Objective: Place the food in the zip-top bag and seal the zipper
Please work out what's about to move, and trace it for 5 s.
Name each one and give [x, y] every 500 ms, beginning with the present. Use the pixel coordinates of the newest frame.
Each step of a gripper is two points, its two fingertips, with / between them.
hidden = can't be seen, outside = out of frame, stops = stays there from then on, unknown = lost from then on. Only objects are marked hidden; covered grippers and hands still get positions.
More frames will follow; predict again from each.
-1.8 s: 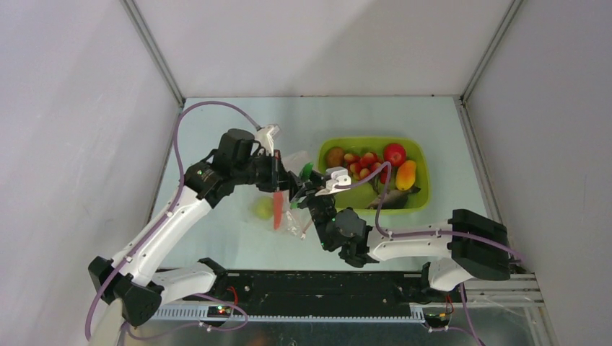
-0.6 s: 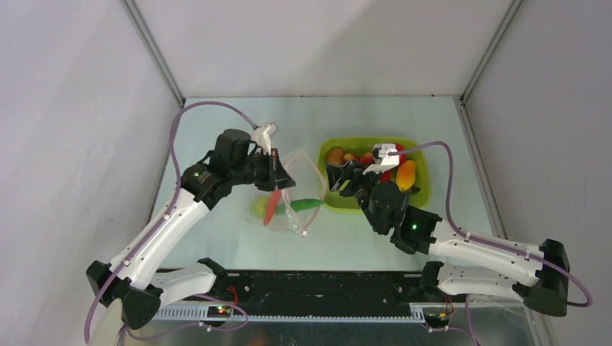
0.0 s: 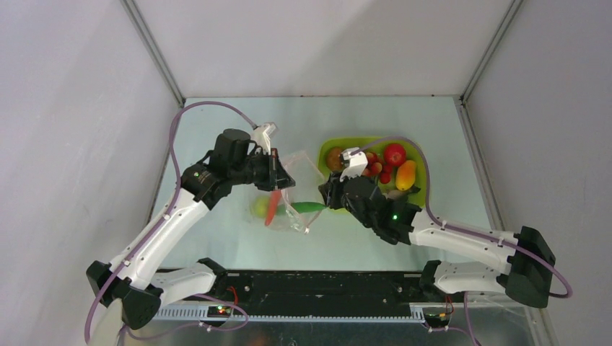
clear zip-top bag: [289, 194] [293, 183] [291, 174] [285, 177] [263, 188] [278, 189] [282, 192] stops
green cucumber: [301, 207] [305, 196] [301, 193] [293, 196] [284, 202] [290, 203] [291, 206] stops
orange-red carrot: [273, 206] [297, 194] [292, 184] [271, 184] [246, 183] [262, 188] [266, 191] stops
round light-green fruit: [263, 206] [292, 202] [298, 194] [278, 199] [244, 207] [254, 202] stops
left gripper: [294, 185]/[295, 183] [282, 178]/[282, 175] [274, 173]/[275, 170] [265, 170]/[266, 167] [260, 168]/[261, 165] [278, 173]/[279, 170] [283, 177]/[284, 174] stops
right gripper: [326, 204]/[320, 187] [316, 180]/[313, 172] [304, 168]/[301, 163] [309, 170]/[306, 165] [306, 182]/[302, 176] [306, 185]/[301, 175] [344, 179]/[350, 177] [383, 177]/[398, 181] [394, 179]/[412, 185] stops

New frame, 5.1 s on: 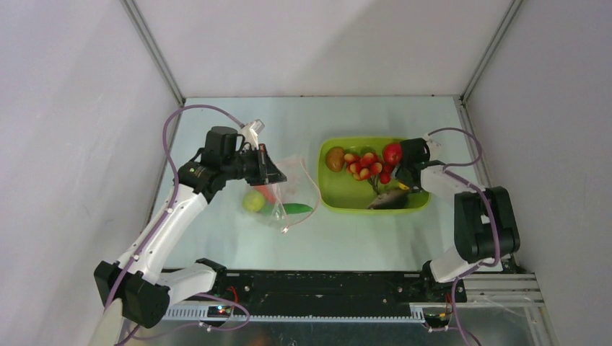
orange-yellow mango: [406, 176] [381, 148] [305, 182] [298, 179] [302, 173] [297, 169] [296, 171] [269, 193] [262, 199] stops
red tomato: [393, 154] hidden [405, 160] [405, 160] [405, 161] [404, 161] [404, 161] [404, 161] [404, 161] hidden [404, 161]
right gripper: [395, 178]/[412, 184] [374, 167]/[387, 159] [306, 201]/[320, 186] [296, 198]/[310, 182] [297, 192]/[312, 178] [290, 188]/[303, 175] [289, 187]/[301, 191] [289, 187]/[299, 197] [303, 174]/[312, 190] [354, 166]/[367, 175] [388, 162]/[403, 170]

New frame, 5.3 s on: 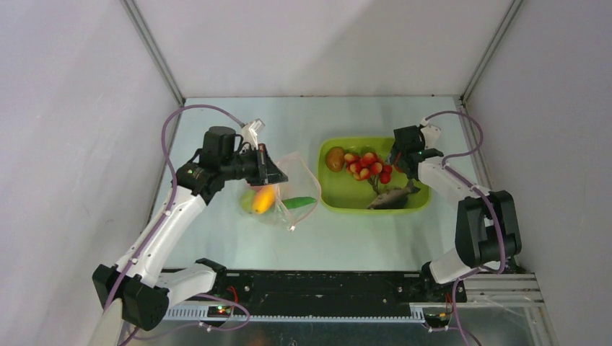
red tomato: [404, 161] hidden hidden hidden hidden [387, 160] [319, 178] [292, 198] [278, 212] stops
right gripper: [390, 162]/[406, 170] [390, 159]/[406, 170] [390, 156]/[405, 170] [389, 156]/[405, 170] [388, 159]/[404, 171] [378, 161]/[390, 175] [312, 184]/[331, 196] [297, 181]/[313, 195] [292, 176]/[306, 192] [317, 166]/[328, 182] [344, 168]/[351, 182]

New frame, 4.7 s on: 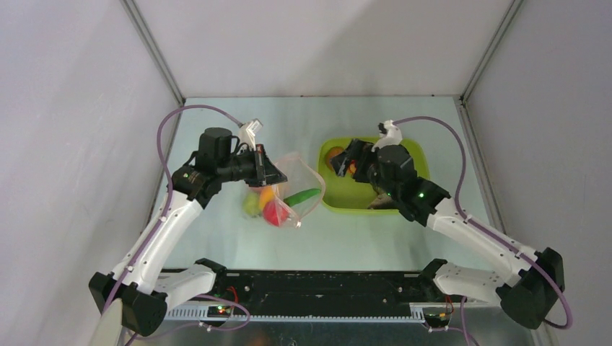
clear zip-top bag: [284, 191] [284, 191] [283, 190] [277, 185] [262, 179] [257, 177] [257, 177] [258, 177] [258, 177] [263, 178] [264, 179]
green cucumber: [299, 198] [299, 198] [298, 197] [292, 189] [276, 175] [271, 170] [271, 171] [272, 172] [273, 172] [279, 177] [281, 179]
orange-red carrot: [263, 190] [263, 190] [263, 190] [259, 186] [244, 185] [240, 184] [240, 184] [240, 184] [240, 184] [244, 184] [246, 184]
round light-green fruit: [252, 204] [252, 204] [252, 204] [250, 204] [242, 204] stops
orange-yellow mango: [266, 197] [266, 197] [266, 196] [263, 193] [250, 188] [245, 186] [246, 186] [246, 186] [246, 186] [251, 187] [252, 187]
red tomato: [275, 212] [275, 212] [275, 212] [273, 207] [264, 199] [260, 196] [260, 197] [260, 197] [261, 198] [263, 201] [264, 202]
brown potato: [335, 159] [335, 159] [335, 159] [335, 159] [335, 159] [335, 159] [335, 159] [335, 159] [338, 159] hidden [313, 148]
left gripper: [286, 181]/[287, 178] [286, 181]/[287, 178] [285, 179]/[286, 177] [274, 174]/[275, 171] [251, 171]/[253, 167] [243, 169]/[245, 165] [245, 168]/[246, 165] [246, 168]/[247, 165] [248, 167]/[249, 164] [259, 168]/[260, 165] [263, 168]/[264, 165]
right gripper: [332, 161]/[340, 176] [351, 172]/[357, 185] [336, 172]/[343, 182] [326, 168]/[334, 176] [328, 164]/[339, 171] [327, 159]/[341, 167] [325, 158]/[340, 166] [324, 157]/[340, 166] [328, 157]/[343, 166] [335, 158]/[348, 165] [312, 159]/[328, 167]

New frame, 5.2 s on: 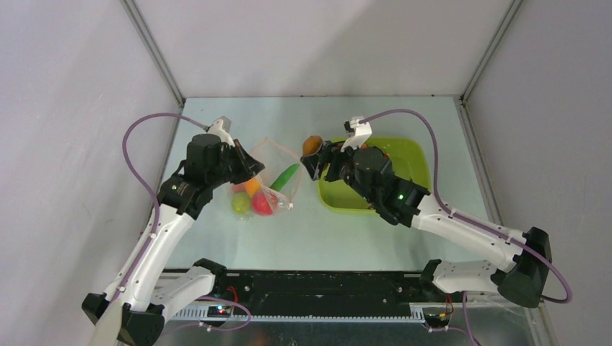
brown potato: [313, 148] [282, 167] [273, 201] stops
gray toy fish: [393, 198] [393, 198] [393, 198] hidden [393, 198] [393, 198] [395, 196] [398, 194] [399, 193] [399, 190] [402, 186]
right gripper: [302, 160]/[318, 168] [274, 164]/[288, 173] [272, 167]/[284, 181] [303, 169]/[309, 185] [355, 180]/[370, 183] [380, 191]/[396, 195] [386, 191]/[403, 197] [387, 189]/[406, 196] [388, 187]/[407, 195] [392, 187]/[407, 194] [395, 182]/[408, 189]

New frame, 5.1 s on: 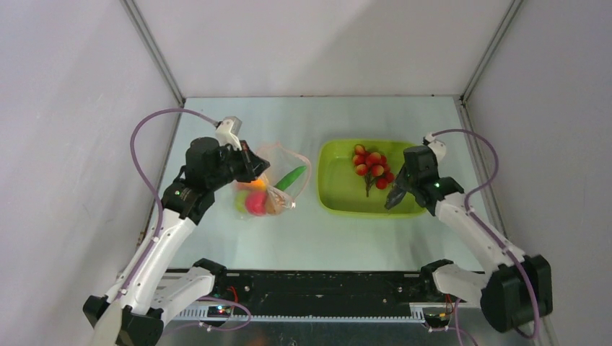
gray toy fish: [403, 185] [366, 166] [307, 154] [282, 146] [277, 177] [274, 186] stops
right gripper: [396, 182]/[408, 188] [354, 168]/[369, 186] [293, 160]/[311, 176] [269, 147]/[285, 160] [263, 151]/[284, 146] [284, 144]/[300, 148] [314, 134]/[322, 155] [368, 160]/[384, 164] [368, 168]/[384, 170] [368, 167]/[379, 170] [369, 165]/[376, 167]

